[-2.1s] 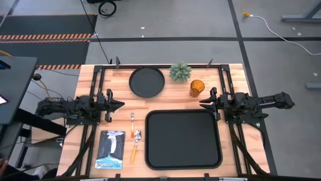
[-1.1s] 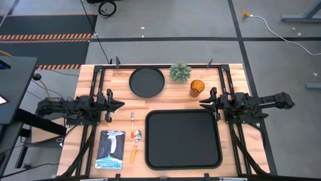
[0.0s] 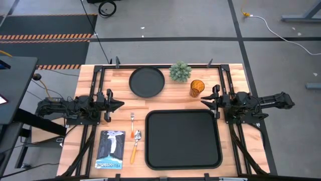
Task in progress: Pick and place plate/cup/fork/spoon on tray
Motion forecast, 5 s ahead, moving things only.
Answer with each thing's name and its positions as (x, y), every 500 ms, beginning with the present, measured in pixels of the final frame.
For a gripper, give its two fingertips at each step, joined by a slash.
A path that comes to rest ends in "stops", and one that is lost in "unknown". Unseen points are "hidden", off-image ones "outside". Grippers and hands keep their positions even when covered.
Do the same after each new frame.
robot's left gripper: (124, 103)/(124, 103) (124, 104)/(124, 104) (122, 104)/(122, 105) (118, 87)/(120, 90) (120, 95)/(121, 99) (120, 94)/(120, 98) (120, 92)/(120, 96) (120, 92)/(121, 96) (119, 89)/(120, 93) stops
robot's right gripper: (201, 100)/(201, 98) (207, 93)/(207, 91) (205, 87)/(205, 85) (201, 82)/(202, 81) (196, 79)/(198, 78) (191, 78)/(194, 76) (188, 77)/(193, 73) (189, 76)/(194, 71) (192, 83)/(198, 77) (196, 81)/(200, 76) (198, 84)/(202, 80)

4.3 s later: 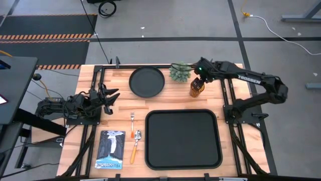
amber cup: (197, 88) (197, 88) (197, 88) (197, 88) (197, 89) (199, 93) (201, 98) (205, 108) (206, 118) stops
robot's right gripper: (196, 82)/(201, 77) (197, 83)/(201, 79) (199, 84)/(202, 81) (199, 84)/(201, 81) (200, 84)/(201, 83) (202, 85)/(202, 85) (204, 90)/(204, 90) (206, 101)/(206, 101) (208, 112)/(208, 112) (210, 114)/(210, 114) (212, 113)/(213, 111)

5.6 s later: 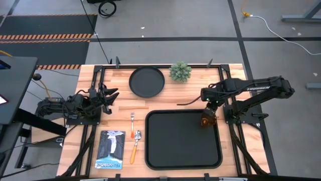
robot's left gripper: (118, 89)/(119, 93) (120, 92)/(120, 96) (124, 91)/(125, 95) (123, 90)/(125, 93) (125, 86)/(127, 88) (128, 81)/(130, 82) (128, 75)/(131, 77) (128, 78)/(131, 80) stops
robot's right gripper: (209, 108)/(211, 105) (188, 103)/(189, 100) (171, 97)/(171, 93) (159, 95)/(159, 92) (162, 87)/(162, 84) (161, 88)/(161, 85) (164, 91)/(164, 87) (163, 93)/(163, 90) stops

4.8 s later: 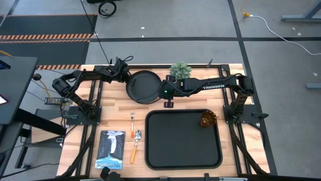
round black plate: (143, 86) (143, 86) (143, 86) (143, 86) (143, 87) (143, 87) (143, 88) (142, 89) (143, 92) (144, 97) (146, 105)
robot's left gripper: (130, 78)/(132, 79) (130, 78)/(132, 79) (130, 77)/(133, 79) (130, 78)/(132, 80) (130, 79)/(131, 79) (131, 79)/(131, 79) (131, 79)/(131, 79) (132, 77)/(132, 78) (134, 77)/(134, 77) (135, 79)/(135, 79) (138, 86)/(138, 87)
robot's right gripper: (163, 94)/(163, 90) (165, 97)/(166, 93) (166, 97)/(166, 94) (166, 97)/(166, 94) (165, 97)/(165, 94) (166, 98)/(166, 95) (168, 94)/(169, 90) (175, 92)/(176, 89) (183, 92)/(183, 89) stops

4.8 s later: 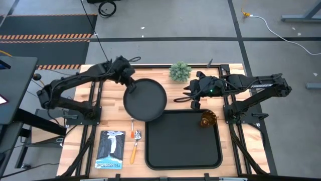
round black plate: (145, 100) (147, 112) (160, 129) (171, 140) (178, 140) (180, 141) stops
robot's left gripper: (136, 82)/(136, 82) (140, 93)/(141, 93) (155, 109)/(155, 109) (168, 119)/(168, 119) (174, 119)/(175, 120) (178, 119)/(179, 120) (175, 116)/(175, 119) (164, 118)/(164, 120) (154, 118)/(154, 120) (149, 127)/(149, 129) (157, 134)/(157, 135)

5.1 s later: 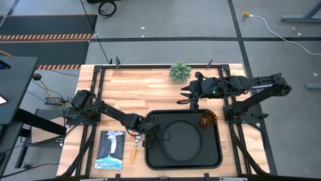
round black plate: (182, 141) (186, 142) (189, 143) stops
robot's left gripper: (159, 134)/(158, 136) (165, 134)/(164, 135) (169, 135)/(169, 137) (167, 129)/(166, 131) (152, 121)/(152, 122) (140, 115)/(140, 116) (140, 113)/(141, 114) (136, 118)/(138, 118) (131, 120)/(133, 121) (132, 121)/(136, 122) (132, 118)/(137, 120)
robot's right gripper: (180, 94)/(181, 90) (180, 94)/(181, 90) (180, 94)/(181, 90) (180, 94)/(181, 90) (179, 94)/(180, 90) (175, 96)/(175, 92) (181, 94)/(182, 90) (187, 101)/(188, 99) (193, 102)/(194, 100) stops

